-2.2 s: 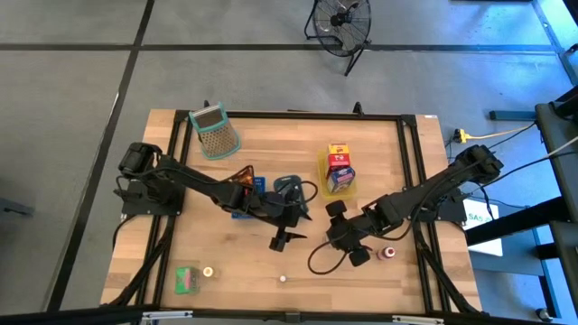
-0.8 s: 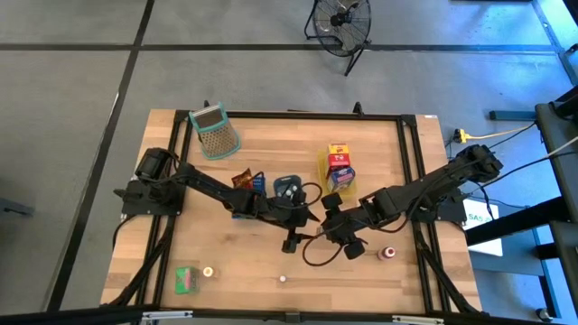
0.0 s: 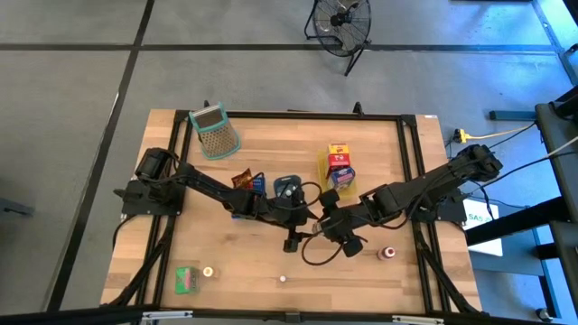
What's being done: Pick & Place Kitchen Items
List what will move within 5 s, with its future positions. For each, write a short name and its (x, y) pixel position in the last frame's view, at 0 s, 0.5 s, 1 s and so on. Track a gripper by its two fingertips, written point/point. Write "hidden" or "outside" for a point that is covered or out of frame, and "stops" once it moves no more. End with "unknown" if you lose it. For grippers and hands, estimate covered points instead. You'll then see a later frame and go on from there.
small drink can: (318, 229) (317, 228) (316, 227) (316, 227) (316, 227) (316, 227) (313, 227) (301, 210) (284, 204) (271, 209) (265, 209)
robot's left gripper: (318, 219)/(317, 235) (321, 217)/(319, 233) (323, 223)/(320, 236) (324, 222)/(321, 236) (326, 223)/(323, 237) (326, 225)/(323, 237) (321, 223)/(318, 235) (309, 198)/(310, 210) (282, 194)/(290, 204) (272, 202)/(282, 210) (267, 206)/(276, 214)
robot's right gripper: (324, 234)/(319, 222) (322, 232)/(316, 221) (322, 233)/(316, 221) (323, 233)/(318, 221) (323, 233)/(317, 221) (323, 233)/(317, 221) (330, 223)/(326, 207) (350, 222)/(348, 206) (357, 213)/(355, 199) (362, 220)/(357, 206) (365, 225)/(359, 211)

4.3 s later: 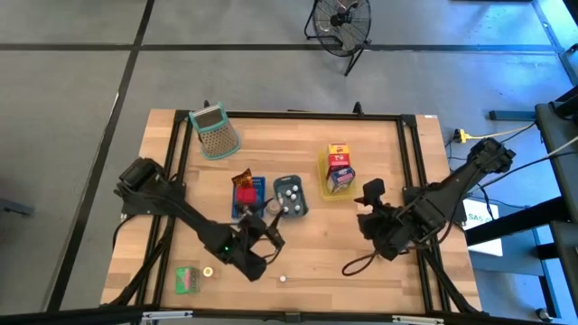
small drink can: (273, 209) (267, 209) (262, 209) (256, 209) stops
robot's left gripper: (274, 199)/(283, 208) (272, 206)/(282, 213) (254, 189)/(263, 196) (257, 200)/(267, 206) (256, 198)/(265, 204) (252, 200)/(261, 206) (255, 200)/(264, 207) stops
robot's right gripper: (358, 214)/(355, 200) (365, 225)/(359, 211) (365, 226)/(358, 212) (361, 223)/(354, 209) (357, 227)/(351, 212) stops

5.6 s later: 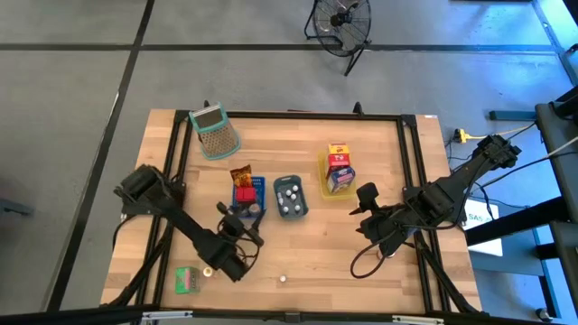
robot's left gripper: (254, 200)/(265, 209) (251, 199)/(261, 212) (253, 218)/(256, 234) (243, 249)/(239, 266) (239, 258)/(230, 282) (234, 265)/(223, 289) (264, 265)/(257, 287) (281, 260)/(275, 281) (286, 264)/(281, 284) stops
robot's right gripper: (356, 229)/(350, 214) (354, 228)/(349, 213) (351, 235)/(347, 218) (328, 246)/(326, 228) (306, 269)/(302, 251) (304, 278)/(300, 260) (303, 286)/(298, 267) (314, 297)/(309, 279) (324, 306)/(316, 290) (329, 314)/(320, 298) (329, 314)/(320, 298)

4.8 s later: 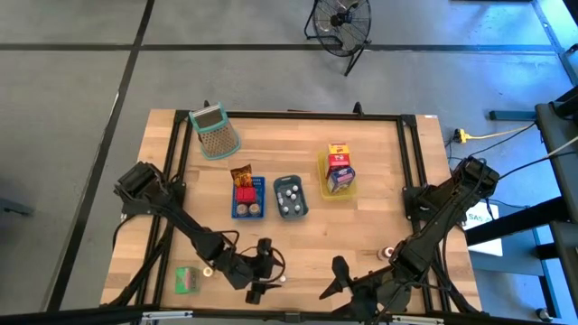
small white-capped bottle: (283, 279) (283, 279) (283, 279) (283, 279) (283, 278) (283, 277) (284, 276) (284, 274) (283, 256) (283, 231) (283, 207)
robot's left gripper: (285, 267)/(281, 285) (286, 268)/(283, 285) (287, 267)/(284, 284) (288, 267)/(285, 285) (288, 267)/(285, 284) (288, 269)/(286, 282) (287, 270)/(285, 280) (287, 272)/(286, 276) (289, 263)/(288, 268) (286, 210)/(286, 215) (289, 196)/(289, 201)
robot's right gripper: (329, 314)/(320, 298) (328, 313)/(319, 297) (328, 311)/(319, 295) (328, 310)/(319, 294) (328, 310)/(319, 294) (328, 310)/(319, 294) (326, 308)/(317, 292) (327, 307)/(318, 291) (333, 315)/(324, 299) (340, 320)/(329, 304) (338, 320)/(328, 305)

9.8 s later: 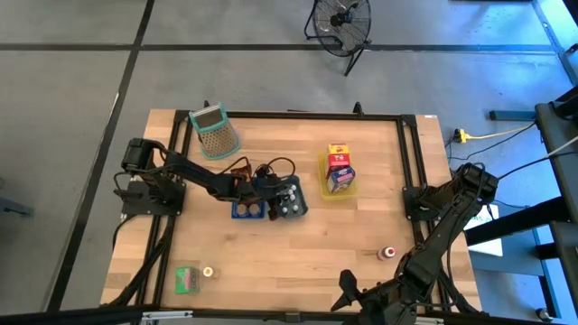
robot's left gripper: (287, 188)/(289, 195) (290, 183)/(292, 190) (275, 204)/(275, 213) (247, 227)/(246, 235) (237, 248)/(233, 257) (230, 257)/(221, 274) (227, 255)/(218, 273) (221, 257)/(213, 276) (199, 255)/(200, 273) (183, 246)/(188, 262) (183, 245)/(188, 262)
robot's right gripper: (342, 323)/(331, 309) (342, 323)/(332, 309) (337, 315)/(328, 300) (328, 307)/(320, 292) (318, 300)/(311, 284) (316, 303)/(308, 286) (318, 308)/(309, 291) (315, 306)/(307, 289) (308, 295)/(300, 278) (294, 280)/(288, 262) (291, 279)/(285, 261)

